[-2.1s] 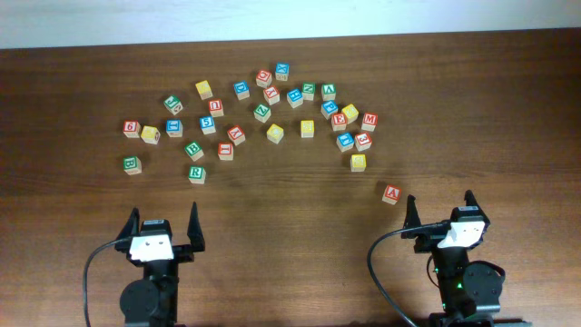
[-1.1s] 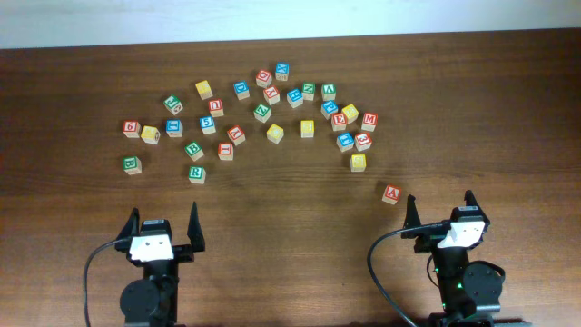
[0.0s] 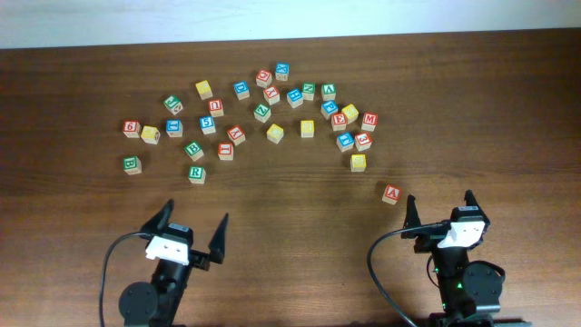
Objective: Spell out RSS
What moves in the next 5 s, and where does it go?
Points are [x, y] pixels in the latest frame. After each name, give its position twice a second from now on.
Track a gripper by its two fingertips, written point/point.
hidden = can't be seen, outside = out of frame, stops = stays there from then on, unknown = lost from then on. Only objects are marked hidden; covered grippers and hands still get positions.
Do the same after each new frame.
green R block: [197, 174] [197, 174] hidden [197, 174] [197, 174] [201, 174] [200, 174] [222, 180] [254, 195] [269, 201] [269, 201]
robot's left gripper: [172, 201]/[220, 214] [171, 187]/[222, 210] [174, 149]/[224, 165] [167, 173]/[210, 163] [183, 175]/[215, 168] [192, 174]/[210, 174] [194, 174]/[206, 174] [242, 174]/[249, 172] [268, 205]/[276, 204] [267, 202]/[274, 202] [261, 200]/[281, 201]

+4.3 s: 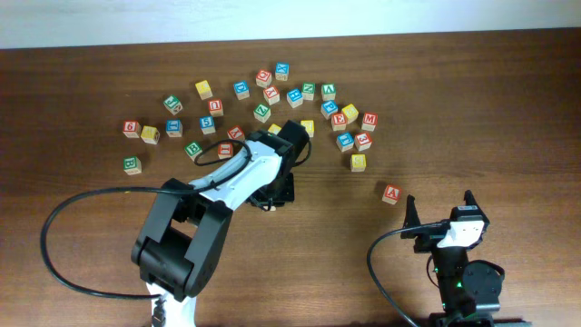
robot's left gripper: [266, 203]/[273, 203] [264, 201]/[278, 201] [227, 151]/[271, 143] [97, 171]/[136, 141] stops
robot's right gripper: [410, 196]/[459, 193] [410, 196]/[459, 193] [410, 196]/[459, 193] [410, 196]/[459, 193] [372, 215]/[409, 193] [389, 213]/[436, 168] [353, 135]/[384, 140] [351, 171]/[382, 173] [350, 166]/[369, 166] [346, 164]/[365, 164] [354, 170]/[364, 169]

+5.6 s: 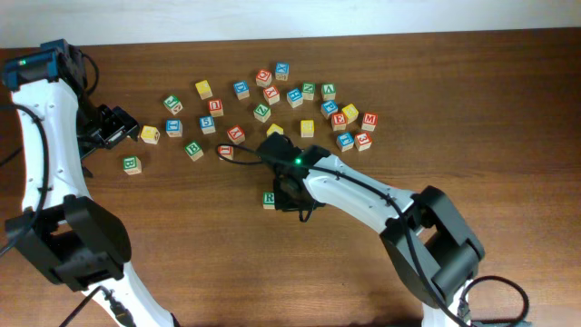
yellow S block: [307, 129] [307, 129] hidden hidden hidden hidden [328, 211] hidden hidden hidden [347, 291]
robot's right gripper: [292, 205]/[301, 204] [290, 204]/[305, 202] [252, 137]/[289, 129] [296, 128]/[319, 129] [306, 131]/[315, 131] [331, 171]/[341, 170] [335, 203]/[346, 204] [323, 229]/[342, 230] [320, 221]/[336, 223] [324, 229]/[333, 229] [341, 293]/[350, 291]

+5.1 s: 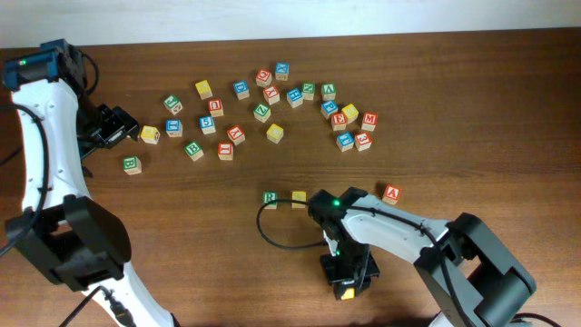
yellow S block: [347, 291] [344, 265] [321, 218] [318, 224] hidden hidden hidden [337, 219] [340, 222] hidden hidden
robot's right gripper: [338, 298]/[347, 296] [339, 269]/[344, 269] [330, 217]/[346, 229] [321, 227]/[347, 216] [307, 245]/[315, 223] [311, 248]/[324, 228] [318, 235]/[327, 224] [337, 210]/[343, 207] [354, 219]/[362, 219] [336, 230]/[360, 221] [333, 228]/[345, 224]

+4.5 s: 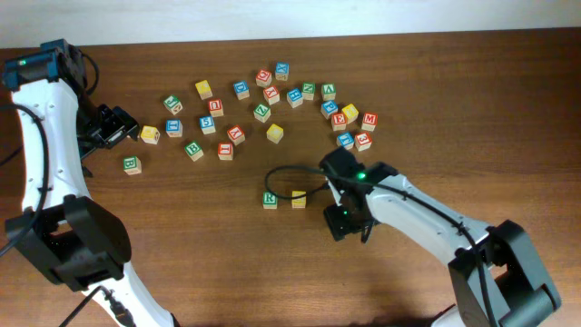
yellow S block: hidden hidden [331, 219] [358, 226] [357, 226] hidden hidden hidden [331, 198] stops
robot's left gripper: [96, 171]/[135, 141] [96, 171]/[135, 141] [96, 171]/[135, 141] [96, 171]/[135, 141] [96, 171]/[135, 141] [96, 171]/[135, 141] [96, 171]/[135, 141] [96, 171]/[135, 141] [103, 169]/[141, 138] [177, 179]/[223, 169] [239, 200]/[241, 199]
robot's right gripper: [336, 230]/[360, 221] [333, 228]/[345, 224] [333, 218]/[339, 218] [376, 221]/[395, 232] [346, 227]/[365, 227] [337, 198]/[343, 198] [328, 201]/[339, 201] [329, 177]/[357, 180] [429, 167]/[469, 189] [369, 182]/[401, 190] [362, 196]/[362, 196]

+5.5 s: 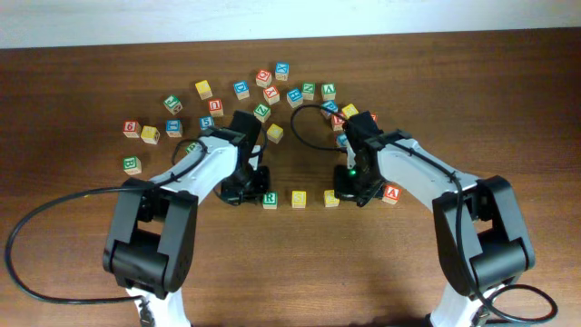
green R block: [270, 200] [282, 201] [290, 202] [295, 202] [294, 202] hidden hidden hidden [294, 200] stops
robot's left gripper: [259, 200]/[259, 200] [273, 204]/[273, 204] [286, 205]/[286, 205] [286, 205]/[286, 205] [263, 201]/[263, 201] [292, 223]/[292, 223] [295, 214]/[295, 214] [253, 190]/[253, 190] [282, 201]/[282, 201] [285, 201]/[285, 201] [229, 200]/[229, 200]
robot's right gripper: [345, 199]/[345, 199] [335, 201]/[335, 201] [333, 202]/[334, 202] [333, 201]/[334, 201] [343, 208]/[343, 208] [379, 200]/[383, 201] [379, 200]/[383, 201] [351, 199]/[356, 199] [338, 201]/[342, 201] [332, 201]/[336, 202] [360, 207]/[395, 207]

